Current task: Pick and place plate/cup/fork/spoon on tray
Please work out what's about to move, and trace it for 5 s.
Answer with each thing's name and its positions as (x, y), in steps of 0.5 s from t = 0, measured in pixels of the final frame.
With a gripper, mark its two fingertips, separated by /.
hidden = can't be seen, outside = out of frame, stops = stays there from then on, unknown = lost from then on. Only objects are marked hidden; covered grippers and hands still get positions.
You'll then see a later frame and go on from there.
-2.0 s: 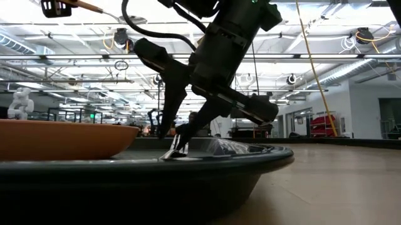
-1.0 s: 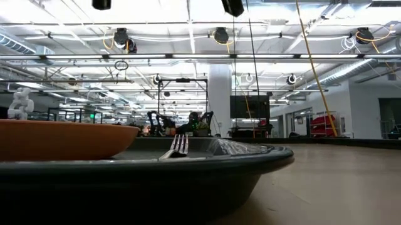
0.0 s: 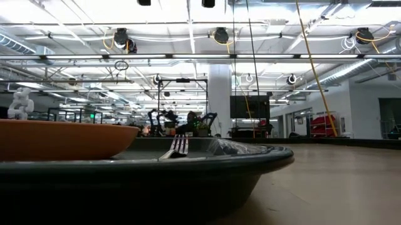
metal fork with wooden handle: (174, 150) (174, 150) (174, 150) (174, 150) (174, 150) (174, 150) (174, 150) (171, 150) (163, 150) (155, 149) (155, 149)
metal spoon with wooden handle: hidden hidden hidden hidden (242, 25) (235, 58) (215, 97) (195, 121) (176, 121) (157, 121) (172, 120)
robot's right gripper: outside outside outside outside (229, 12)/(230, 14) (214, 44)/(217, 48) (172, 89)/(175, 92) (184, 102)/(187, 105) (141, 106)/(146, 110) (127, 110)/(131, 114) (137, 113)/(141, 117)

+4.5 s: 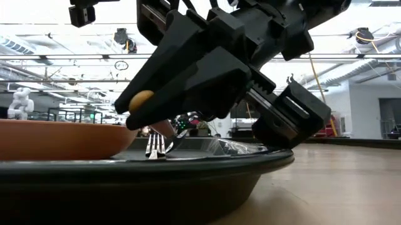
metal fork with wooden handle: (155, 149) (155, 149) (154, 149) (154, 149) (154, 149) (154, 149) (154, 149) (154, 149) (154, 149) (154, 149) (145, 145)
metal spoon with wooden handle: (157, 121) (172, 120) (187, 120) (202, 135) (205, 146) (202, 149) stops
robot's left gripper: outside outside outside outside outside outside outside outside outside (121, 5)/outside (122, 7)/outside
robot's right gripper: (127, 110)/(131, 114) (137, 113)/(141, 117) (174, 122)/(178, 125) (191, 140)/(198, 146) (186, 138)/(213, 158) (204, 77)/(243, 102) (152, 49)/(174, 68) (150, 100)/(160, 108) (154, 109)/(162, 115) (143, 126)/(150, 132) (152, 135)/(159, 141)

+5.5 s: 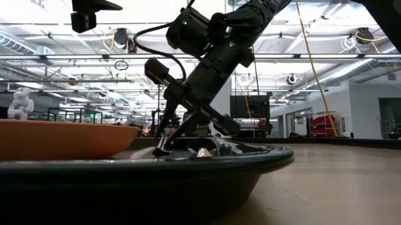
robot's left gripper: (122, 7)/outside (122, 7)/outside (123, 5)/outside outside outside (96, 4)/(96, 4) (82, 26)/(82, 26) (83, 30)/(83, 30) (88, 39)/(88, 39) (92, 39)/(91, 39) (95, 44)/(95, 44)
robot's right gripper: (159, 137)/(166, 142) (156, 129)/(162, 134) (154, 57)/(158, 64) outside (250, 8)/(250, 8) (263, 43)/(263, 43) (263, 49)/(263, 49) (263, 45)/(263, 45) (280, 57)/(280, 57) (299, 51)/(299, 51) (299, 52)/(299, 52)

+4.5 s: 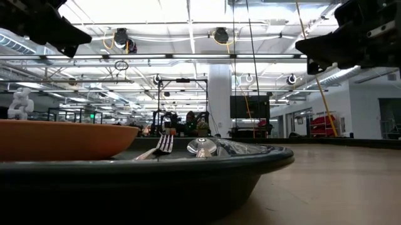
robot's left gripper: (92, 39)/(91, 39) (95, 44)/(95, 44) (98, 52)/(98, 52) (103, 51)/(103, 51) (108, 68)/(108, 68) stops
robot's right gripper: (299, 51)/(299, 51) (299, 52)/(299, 52) (300, 55)/(300, 55) (302, 52)/(302, 52) (300, 59)/(300, 59) (306, 65)/(306, 65) (305, 50)/(305, 50) (314, 45)/(314, 45) (324, 38)/(324, 38) (324, 42)/(324, 42) (318, 50)/(318, 50)

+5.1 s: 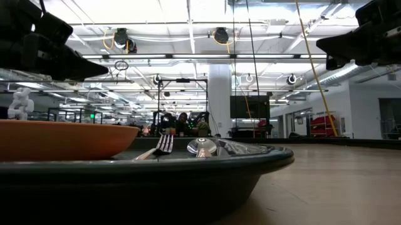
robot's left gripper: (109, 69)/(109, 69) (105, 54)/(105, 54) (101, 60)/(101, 60) (100, 58)/(100, 58) stops

